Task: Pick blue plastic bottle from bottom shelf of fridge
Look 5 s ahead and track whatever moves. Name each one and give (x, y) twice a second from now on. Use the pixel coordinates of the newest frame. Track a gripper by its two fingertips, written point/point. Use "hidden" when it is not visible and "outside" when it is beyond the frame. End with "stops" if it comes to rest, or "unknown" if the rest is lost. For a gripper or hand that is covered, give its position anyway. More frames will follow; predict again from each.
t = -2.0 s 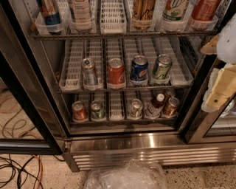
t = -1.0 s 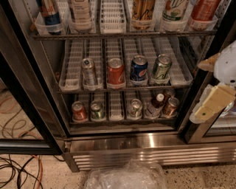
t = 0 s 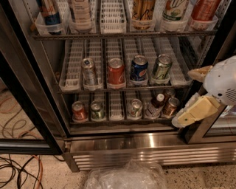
robot gripper: (174, 123)/(188, 73) (159, 128)/(178, 84) (134, 142)/(160, 105) (131, 138)/(162, 109) (128, 135)/(164, 114) (127, 132)/(166, 116) (128, 131)/(168, 116) (129, 128)/(169, 115) (123, 125)/(163, 115) (115, 123)/(154, 117) (117, 123)/(154, 123)

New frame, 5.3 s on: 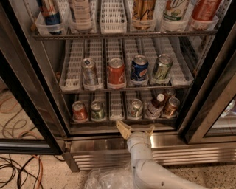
robot gripper: (118, 122)/(153, 126) (125, 122)/(161, 130) (132, 121)/(169, 134) (141, 119)/(162, 127) (146, 117)/(160, 122) (147, 112)/(164, 120) (147, 109)/(166, 117) (146, 106)/(168, 117) (146, 105)/(169, 117) (145, 105)/(170, 114) (144, 106)/(172, 112)

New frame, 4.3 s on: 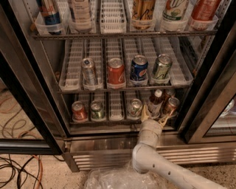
robot gripper: (145, 105)/(169, 114) (145, 106)/(171, 112) (144, 106)/(173, 111) (143, 106)/(173, 110) (145, 105)/(173, 110) (146, 104)/(172, 111) (147, 105)/(172, 111) (145, 106)/(169, 111) (143, 107)/(166, 111) (143, 107)/(165, 109) (144, 105)/(164, 107)

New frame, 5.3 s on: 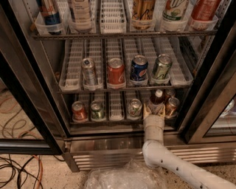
plastic tea bottle with white cap: (155, 104) (155, 104) (155, 104) (155, 105) (157, 104) (159, 103) (160, 103) (160, 104) (159, 104) (168, 108) (180, 113)
robot gripper: (145, 104)/(164, 106) (145, 104)/(164, 105) (145, 104)/(163, 105) (145, 102)/(164, 105) (148, 100)/(166, 104) (150, 99)/(169, 104) (150, 99)/(169, 104) (150, 100)/(169, 105) (149, 101)/(168, 106) (157, 103)/(176, 111) (168, 107)/(185, 116)

